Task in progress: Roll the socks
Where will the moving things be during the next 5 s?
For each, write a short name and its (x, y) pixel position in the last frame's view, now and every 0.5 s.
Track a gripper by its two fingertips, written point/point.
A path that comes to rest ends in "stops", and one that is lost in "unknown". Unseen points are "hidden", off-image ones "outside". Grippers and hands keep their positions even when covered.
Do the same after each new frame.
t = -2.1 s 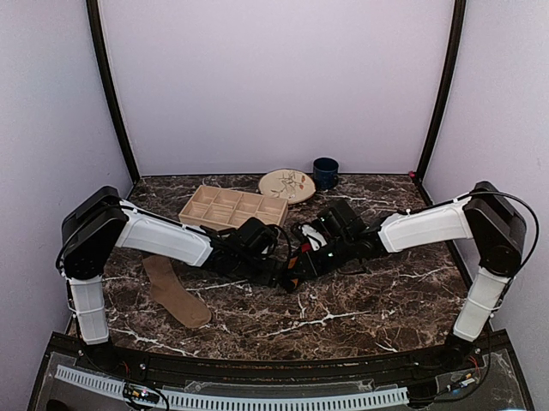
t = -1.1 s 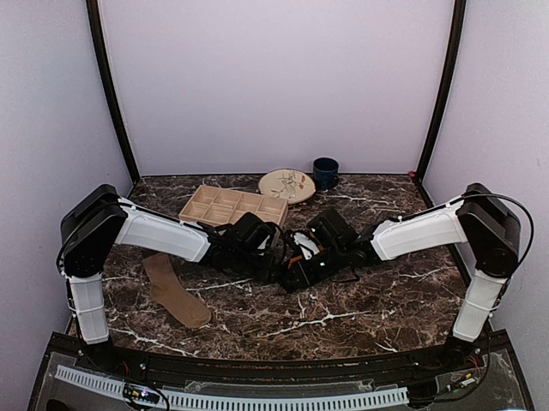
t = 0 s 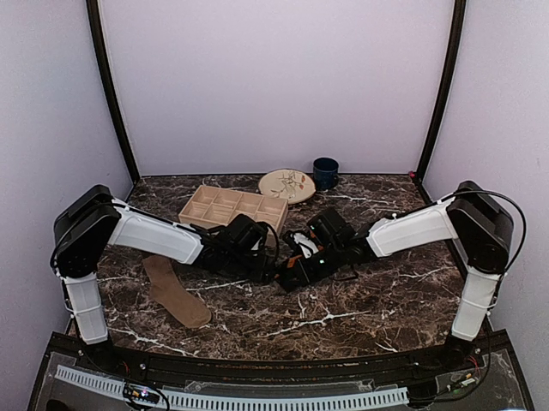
robot's left gripper: (252, 268)/(275, 272) (248, 269)/(270, 273) (250, 269)/(272, 274) (252, 267)/(275, 272) (255, 266)/(278, 270) (261, 261)/(284, 264) (256, 265)/(279, 269) stops
robot's right gripper: (288, 281)/(288, 281) (287, 280)/(287, 280) (287, 275)/(287, 275) (288, 277)/(288, 277) (290, 280)/(290, 280) (291, 279)/(291, 279) (290, 278)/(292, 277) (289, 277)/(291, 276) (289, 277)/(291, 277) (288, 276)/(293, 275) (290, 274)/(296, 273)

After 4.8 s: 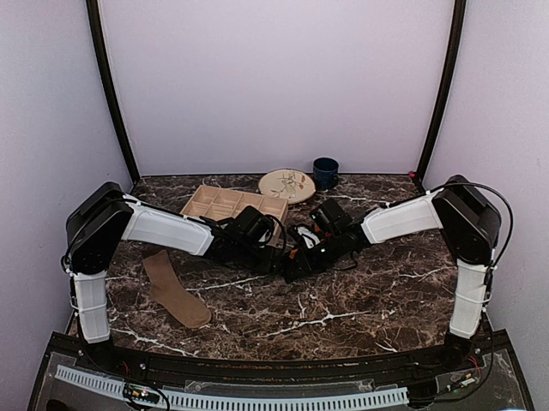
robot's left gripper: (258, 265)/(281, 268) (259, 265)/(282, 268) (262, 264)/(285, 267) (262, 263)/(285, 265) (261, 263)/(284, 265) (251, 269)/(275, 270) (243, 271)/(267, 273) (242, 272)/(265, 273) (242, 272)/(265, 272) stops
robot's right gripper: (290, 274)/(296, 273) (289, 272)/(297, 272) (291, 267)/(304, 265) (299, 266)/(312, 263) (303, 261)/(317, 256) (304, 249)/(318, 241) (299, 275)/(314, 263) (298, 276)/(312, 263) (298, 277)/(312, 263) (297, 271)/(308, 260) (299, 268)/(303, 264)

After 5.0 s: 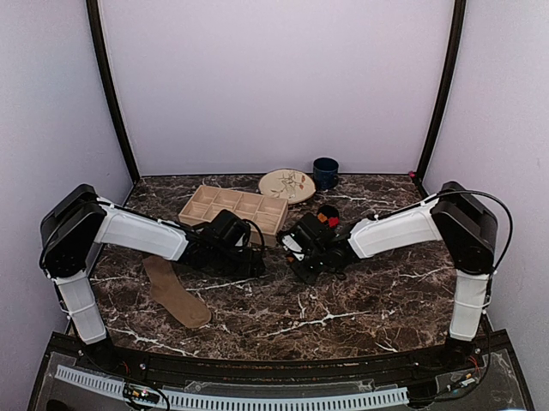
black argyle sock: (313, 241) (308, 245) (296, 255) (294, 259) (297, 257) stops
robot's left gripper: (240, 269)/(263, 268) (237, 271)/(259, 270) (231, 277)/(253, 278) (236, 278)/(257, 280) (252, 267)/(273, 270) (257, 270)/(279, 274) (263, 268)/(285, 271) (263, 271)/(285, 274) stops
robot's right gripper: (299, 268)/(302, 265) (294, 274)/(295, 273) (280, 288)/(280, 288) (280, 293)/(281, 292) (288, 286)/(289, 286) (289, 273)/(290, 273) (293, 276)/(293, 276) (293, 278)/(293, 278) stops

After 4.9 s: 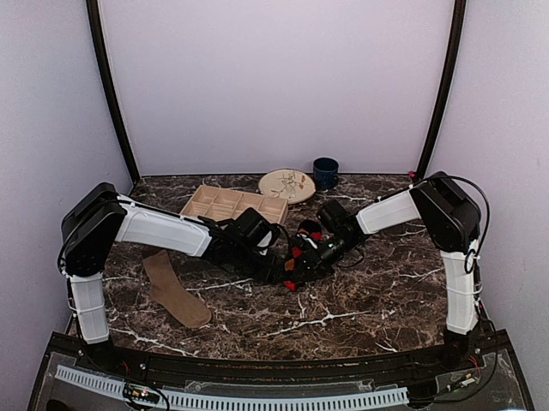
black argyle sock: (299, 255) (299, 254) (299, 254) (301, 250) (302, 247) (303, 246) (304, 245) (305, 244) (305, 244) (301, 248) (300, 248)
robot's left gripper: (263, 272)/(285, 277) (266, 270)/(286, 275) (265, 269)/(284, 275) (264, 270)/(283, 276) (266, 269)/(284, 275) (267, 268)/(286, 273) (267, 267)/(286, 272) (266, 266)/(285, 271) (260, 265)/(279, 270) (250, 268)/(269, 273) (247, 265)/(266, 269)
robot's right gripper: (292, 281)/(293, 282) (293, 282)/(294, 282) (291, 280)/(295, 282) (292, 277)/(298, 279) (297, 272)/(304, 273) (298, 268)/(307, 269) (304, 267)/(315, 266) (304, 264)/(309, 263) (300, 263)/(302, 263) (289, 275)/(290, 275) (278, 275)/(284, 275)

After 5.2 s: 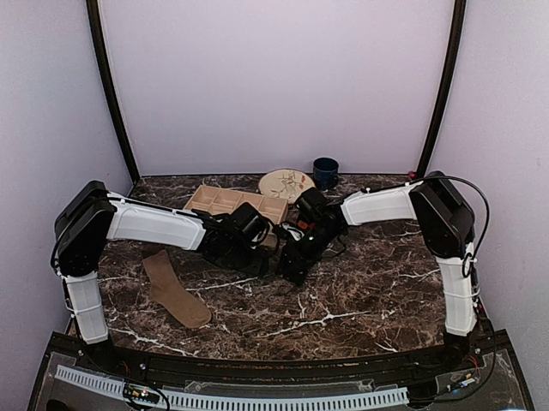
black argyle sock: (300, 247) (301, 247) (301, 247) (301, 247) (301, 247) (301, 247) (301, 247) (300, 246) (298, 246) (294, 253) (294, 257)
robot's right gripper: (279, 272)/(286, 272) (282, 261)/(290, 261) (304, 249)/(313, 246) (302, 275)/(312, 265) (295, 284)/(305, 272) (293, 289)/(303, 276) (297, 285)/(306, 275) (298, 278)/(300, 276) (288, 271)/(290, 270) (282, 285)/(284, 285) (281, 292)/(283, 292)

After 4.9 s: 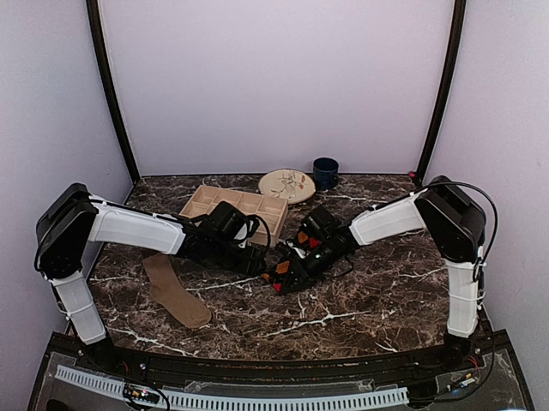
black argyle sock: (294, 257) (295, 258) (296, 257) (296, 256) (297, 256) (297, 256) (298, 256) (298, 256) (302, 254) (304, 253) (306, 251)
robot's left gripper: (248, 264)/(266, 268) (249, 268)/(265, 273) (255, 271)/(271, 276) (260, 271)/(275, 276) (263, 269)/(276, 274) (264, 271)/(276, 276) (267, 270)/(280, 276) (273, 269)/(284, 274) (273, 269)/(285, 273) (278, 268)/(289, 272) (282, 266)/(294, 270)
robot's right gripper: (282, 292)/(283, 292) (284, 292)/(285, 292) (286, 290)/(287, 291) (287, 289)/(288, 289) (286, 288)/(287, 289) (286, 288)/(287, 289) (286, 288)/(287, 289) (285, 286)/(290, 290) (288, 283)/(296, 286) (297, 281)/(306, 284) (308, 277)/(319, 272)

